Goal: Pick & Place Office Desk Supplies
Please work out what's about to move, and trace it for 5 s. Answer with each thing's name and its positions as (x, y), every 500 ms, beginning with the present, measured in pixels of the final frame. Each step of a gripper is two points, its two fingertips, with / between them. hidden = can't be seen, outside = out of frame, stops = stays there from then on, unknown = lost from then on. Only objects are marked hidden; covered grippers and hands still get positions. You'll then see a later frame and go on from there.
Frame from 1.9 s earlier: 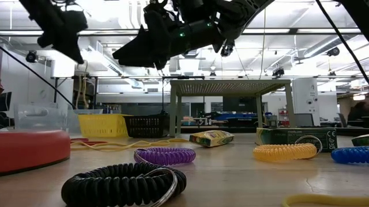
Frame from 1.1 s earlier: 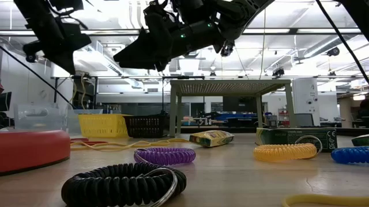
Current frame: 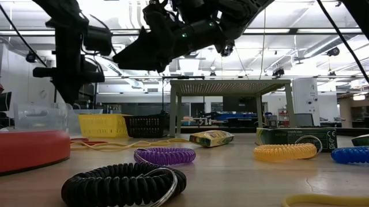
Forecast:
yellow rubber band: (62, 118) (59, 124) (60, 125) (60, 126) hidden hidden hidden hidden hidden hidden hidden
robot's left gripper: (69, 107)/(70, 107) (59, 119)/(60, 119) (63, 117)/(65, 117) (63, 117)/(66, 117) (65, 117)/(70, 117) (74, 112)/(78, 112) (107, 86)/(111, 84) (112, 72)/(116, 69) (112, 77)/(115, 75) (110, 89)/(105, 91) (105, 92)/(93, 90)
robot's right gripper: (115, 60)/(119, 66) (125, 44)/(127, 52) (181, 1)/(178, 11) outside outside stops

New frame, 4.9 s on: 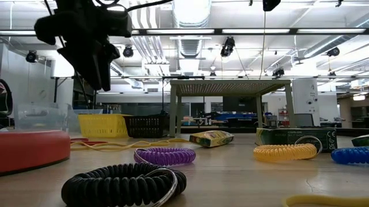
red rubber band: (84, 142) (84, 142) (84, 142) (84, 142) (85, 142) (87, 132) (89, 102) (82, 73) (59, 90) (53, 118) (52, 126)
robot's left gripper: (108, 91)/(97, 90) (96, 115)/(83, 114) (89, 132)/(75, 134) (86, 143)/(73, 146) (83, 145)/(79, 146) (87, 133)/(87, 133) (111, 78)/(111, 78) (87, 62)/(87, 62) (70, 79)/(71, 79) (61, 110)/(61, 110) (57, 116)/(62, 116)

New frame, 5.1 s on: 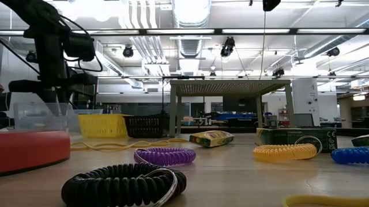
yellow rubber band: (108, 146) (108, 146) (108, 146) (108, 146) (108, 146) (108, 146) (108, 146) (108, 146) (108, 143) (107, 138) (106, 133)
robot's left gripper: (57, 116)/(64, 116) (71, 105)/(80, 103) (61, 113)/(71, 111) (59, 109)/(69, 107) (115, 77)/(119, 73) (124, 89)/(127, 86) (133, 113)/(138, 112) (135, 134)/(139, 135) (131, 149)/(135, 152) (134, 150)/(134, 150) (126, 120)/(126, 120)

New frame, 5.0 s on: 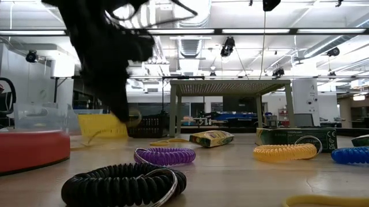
yellow rubber band: (106, 133) (95, 109) (84, 85) (72, 86) (65, 95) (58, 112) (57, 122) (59, 126) hidden hidden hidden
robot's left gripper: (126, 120)/(126, 120) (129, 56)/(129, 56) (96, 60)/(96, 60) (84, 62)/(84, 62) (76, 74)/(76, 74) (63, 102)/(64, 102) (59, 111)/(64, 111) (61, 107)/(75, 107) (64, 104)/(77, 104) (104, 90)/(113, 87) (131, 95)/(138, 92)

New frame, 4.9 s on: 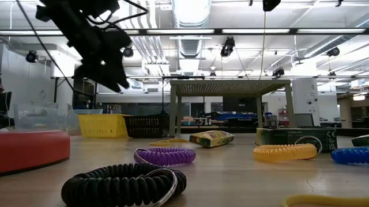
yellow rubber band: (169, 142) (169, 142) (169, 142) (169, 142) (169, 142) (169, 142) (168, 141) (148, 127) (115, 103) (82, 79) (74, 95)
robot's left gripper: (122, 92)/(130, 88) (161, 113)/(166, 113) (172, 128)/(178, 130) (172, 133)/(177, 135) (170, 140)/(175, 143) (170, 143)/(174, 145) (171, 144)/(172, 144) (160, 119)/(160, 119) (127, 78)/(127, 78) (87, 71)/(87, 71) (68, 84)/(68, 84)

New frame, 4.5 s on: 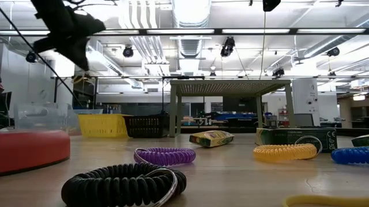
yellow rubber band: (82, 79) (74, 95) (66, 110) hidden hidden hidden hidden hidden hidden hidden hidden
robot's left gripper: (87, 71)/(87, 71) (68, 84)/(68, 84) (67, 107)/(68, 107) (63, 109)/(71, 109) (67, 105)/(77, 104) (98, 86)/(104, 84) (125, 49)/(128, 45) (118, 31)/(117, 26) (83, 6)/(73, 2) (84, 20)/(74, 18) (85, 42)/(75, 42)

